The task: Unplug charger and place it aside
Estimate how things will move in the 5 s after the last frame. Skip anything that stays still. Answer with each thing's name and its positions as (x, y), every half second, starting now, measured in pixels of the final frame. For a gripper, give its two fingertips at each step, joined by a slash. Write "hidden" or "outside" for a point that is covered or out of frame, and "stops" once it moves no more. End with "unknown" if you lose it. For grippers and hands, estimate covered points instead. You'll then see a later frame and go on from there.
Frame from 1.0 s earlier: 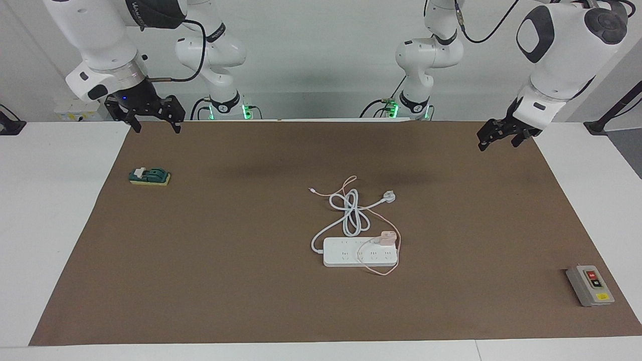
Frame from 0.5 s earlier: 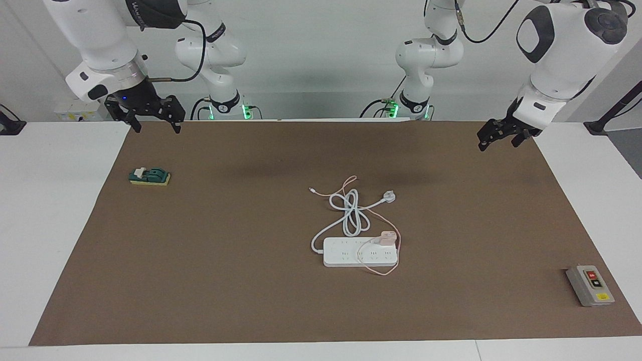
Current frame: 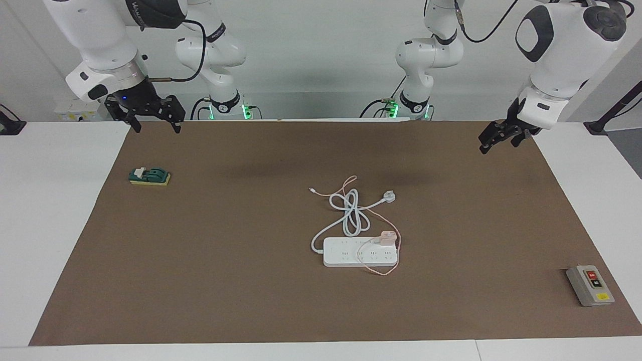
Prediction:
pink charger: (388, 238) (388, 238) (388, 238) (388, 238) (388, 238) (388, 238) (388, 238) (388, 237) (390, 236) (407, 230) (456, 211)
robot's left gripper: (485, 150)/(514, 144) (454, 185)/(464, 164) (424, 240)/(420, 211) (403, 257)/(397, 228) (395, 256)/(390, 230) (391, 251)/(388, 228) (389, 244)/(388, 236) (389, 244)/(388, 236) (389, 244)/(388, 236) (414, 233)/(413, 225) (486, 206)/(486, 197)
robot's right gripper: (141, 129)/(177, 130) (142, 129)/(178, 130) (208, 146)/(235, 154) (284, 183)/(294, 205) (327, 219)/(330, 246) (338, 233)/(341, 260) (339, 236)/(344, 263) stops

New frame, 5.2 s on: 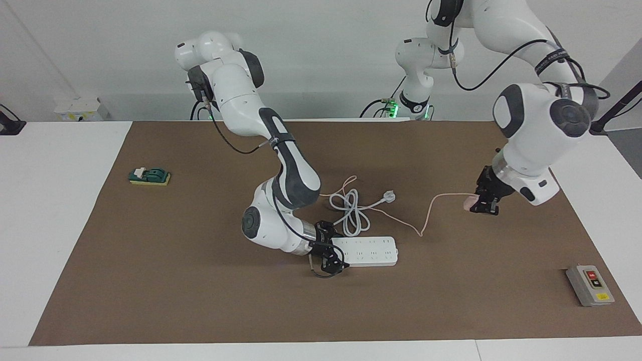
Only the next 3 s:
pink charger: (473, 205) (488, 231) stops
robot's left gripper: (500, 200)/(501, 192) (510, 197)/(518, 178) (514, 162)/(538, 152) (486, 139)/(515, 133) (479, 142)/(509, 139) (486, 146)/(516, 142) (489, 148)/(520, 144)
robot's right gripper: (341, 238)/(346, 264) (309, 220)/(316, 248) (229, 178)/(250, 194) (162, 160)/(198, 158) (133, 134)/(169, 132) (140, 136)/(176, 135) (139, 133)/(176, 133)

